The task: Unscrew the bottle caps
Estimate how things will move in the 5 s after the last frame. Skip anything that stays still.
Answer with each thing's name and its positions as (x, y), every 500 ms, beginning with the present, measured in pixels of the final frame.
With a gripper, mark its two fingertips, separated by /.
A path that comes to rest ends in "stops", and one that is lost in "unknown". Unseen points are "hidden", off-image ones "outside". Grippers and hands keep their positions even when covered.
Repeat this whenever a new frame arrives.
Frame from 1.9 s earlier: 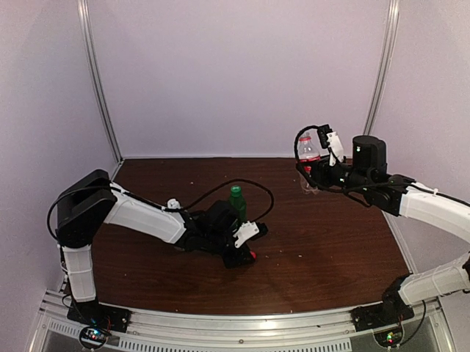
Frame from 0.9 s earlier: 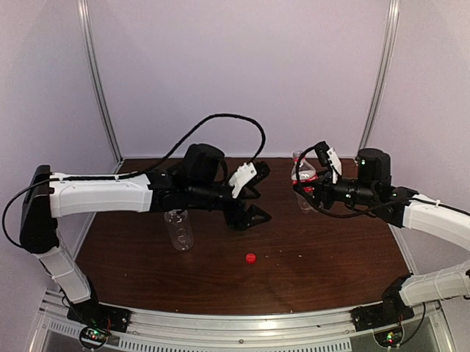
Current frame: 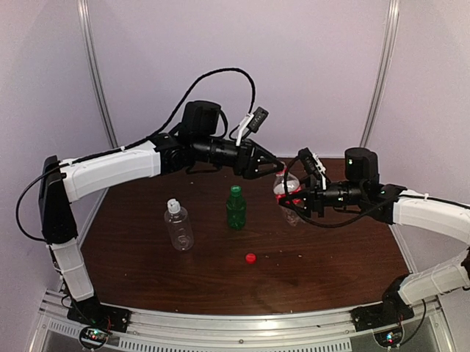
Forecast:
clear bottle with red label: (288, 196) (287, 196) (286, 193) (281, 195) (276, 206) (275, 212) stops
robot's left gripper: (275, 160)/(283, 168) (283, 170)/(286, 174) (284, 170)/(287, 173) (280, 172)/(285, 177) (280, 187)/(284, 193) (280, 194)/(284, 200) (278, 190)/(287, 203) (262, 161)/(275, 178) (236, 178)/(249, 192) (236, 186)/(244, 194) (236, 190)/(242, 196)
robot's right gripper: (279, 202)/(282, 193) (278, 203)/(281, 194) (278, 203)/(290, 188) (297, 190)/(317, 178) (304, 188)/(326, 178) (304, 190)/(327, 181) (304, 190)/(327, 181) (304, 190)/(327, 181) (300, 192)/(323, 183) stops

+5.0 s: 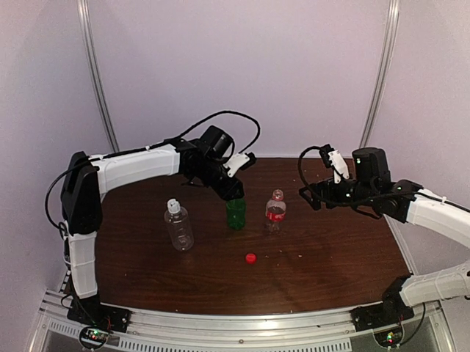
green plastic bottle: (236, 209) (244, 201) (252, 191) (261, 184) (264, 185) (264, 188) (266, 190) (267, 187) (267, 185) (269, 181) (270, 179)
green bottle cap: hidden hidden hidden (243, 155) (245, 155) (246, 158) (250, 158) (253, 154) (253, 151) (256, 148) (257, 147)
robot's left gripper: (236, 190)/(242, 196) (236, 192)/(242, 198) (242, 165)/(246, 170) (253, 154)/(255, 159) (255, 158)/(257, 161) (255, 158)/(258, 164) (255, 146)/(256, 155) (256, 144)/(255, 150) (257, 149)/(256, 152) (258, 142)/(262, 143) (258, 141)/(264, 142)
robot's right gripper: (300, 192)/(323, 183) (296, 193)/(317, 184) (277, 198)/(288, 184) (261, 193)/(269, 175) (256, 196)/(262, 182) (256, 196)/(260, 185) (260, 203)/(262, 192) (261, 200)/(262, 189) (260, 197)/(261, 187) (260, 186)/(266, 176) (261, 183)/(271, 174)

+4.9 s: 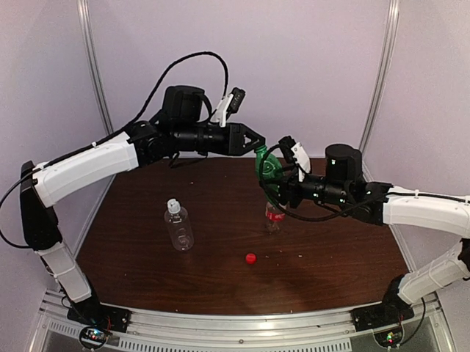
green plastic bottle: (272, 177) (264, 187) (259, 190) (256, 189) (257, 181) (257, 177) (254, 182) (251, 186) (250, 183) (251, 177) (252, 172)
green bottle cap: (259, 145) (249, 157) (244, 159) (240, 157) (241, 149) (240, 146) (237, 149) (235, 152) (234, 149) (235, 145) (235, 142)
robot's left gripper: (258, 141)/(264, 142) (252, 146)/(259, 152) (251, 145)/(248, 159) (250, 153)/(248, 160) (247, 143)/(250, 145) (241, 141)/(249, 143) (239, 139)/(238, 151) (239, 150)/(234, 163) (240, 149)/(236, 158) (239, 143)/(239, 147) (237, 137)/(241, 137)
robot's right gripper: (261, 183)/(271, 174) (257, 199)/(263, 188) (254, 204)/(253, 193) (253, 203)/(251, 193) (249, 187)/(255, 178) (247, 185)/(256, 174) (245, 206)/(246, 192) (247, 199)/(244, 187) (245, 202)/(242, 191) (242, 190)/(244, 179) (241, 180)/(252, 169)

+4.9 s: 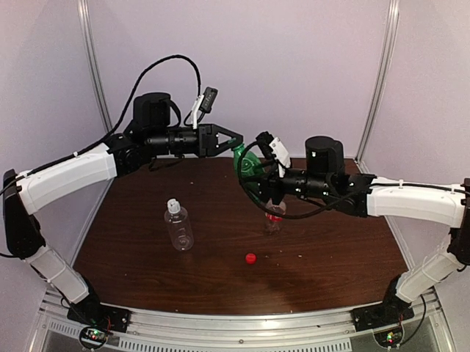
green plastic bottle: (251, 173) (254, 170) (249, 177) (244, 190) (246, 182) (247, 175) (249, 171) (252, 175) (248, 187) (247, 186) (247, 181)
green bottle cap: (235, 142) (235, 141) (232, 147) (227, 157) (229, 151) (230, 144) (232, 141) (236, 145) (232, 155) (232, 152) (233, 147)
robot's left gripper: (237, 138)/(241, 139) (234, 134)/(243, 137) (230, 129)/(231, 147) (235, 142)/(227, 158) (236, 150)/(232, 158) (237, 140)/(237, 144) (234, 137)/(240, 138) (233, 135)/(242, 142) (234, 140)/(231, 156) (237, 148)/(232, 159) (238, 147)/(236, 153)
robot's right gripper: (241, 181)/(251, 170) (241, 180)/(253, 167) (242, 191)/(247, 175) (241, 204)/(238, 190) (242, 200)/(239, 186) (239, 185)/(244, 172) (240, 178)/(250, 167) (244, 186)/(252, 174) (244, 202)/(244, 188) (243, 202)/(240, 189) (242, 195)/(241, 183)

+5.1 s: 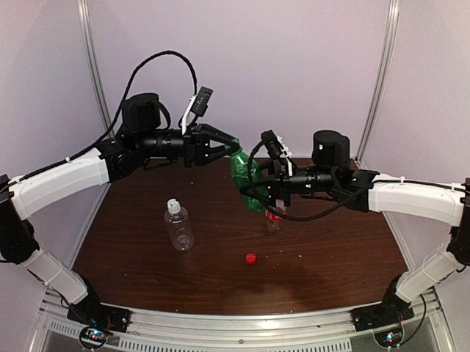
green plastic bottle: (247, 180) (249, 172) (249, 176) (244, 190) (244, 188) (245, 184) (246, 181) (249, 177) (252, 174) (255, 174) (270, 175)
green bottle cap: (234, 145) (233, 142) (235, 147) (228, 157) (228, 154) (229, 150) (230, 146) (231, 143) (232, 140) (197, 221) (154, 269)
robot's left gripper: (238, 143)/(238, 147) (234, 139)/(241, 139) (230, 134)/(240, 144) (235, 143)/(230, 163) (236, 150)/(228, 166) (236, 153)/(233, 160) (237, 139)/(239, 142) (234, 136)/(239, 136) (234, 136)/(240, 136) (234, 135)/(240, 136) (210, 150)/(224, 156)
robot's right gripper: (241, 189)/(243, 178) (240, 179)/(250, 169) (240, 187)/(248, 174) (241, 204)/(240, 189) (242, 206)/(238, 193) (243, 204)/(238, 192) (240, 185)/(245, 174) (240, 179)/(250, 168) (241, 181)/(251, 169) (242, 183)/(252, 172) (262, 181)/(272, 172)

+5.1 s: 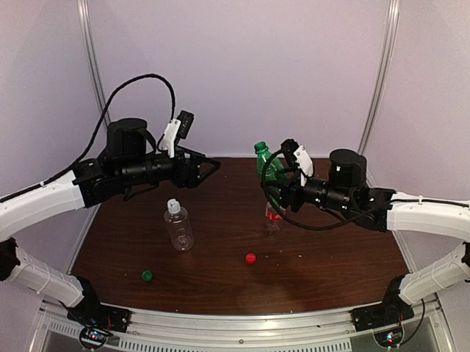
green plastic bottle: (273, 175) (267, 188) (267, 191) (268, 194) (268, 197) (270, 197) stops
robot's left gripper: (204, 157)/(219, 164) (180, 197)/(196, 206) (148, 244)/(163, 246) (142, 272)/(152, 273) (143, 274)/(153, 276) (147, 273)/(155, 274) (149, 274)/(154, 276) (146, 275)/(151, 276) (144, 274)/(149, 275) (144, 279)/(147, 279) (152, 274)/(153, 274)
robot's right gripper: (262, 185)/(272, 175) (259, 199)/(268, 187) (259, 201)/(268, 190) (260, 204)/(268, 194) (260, 207)/(269, 196) (263, 209)/(271, 198) stops

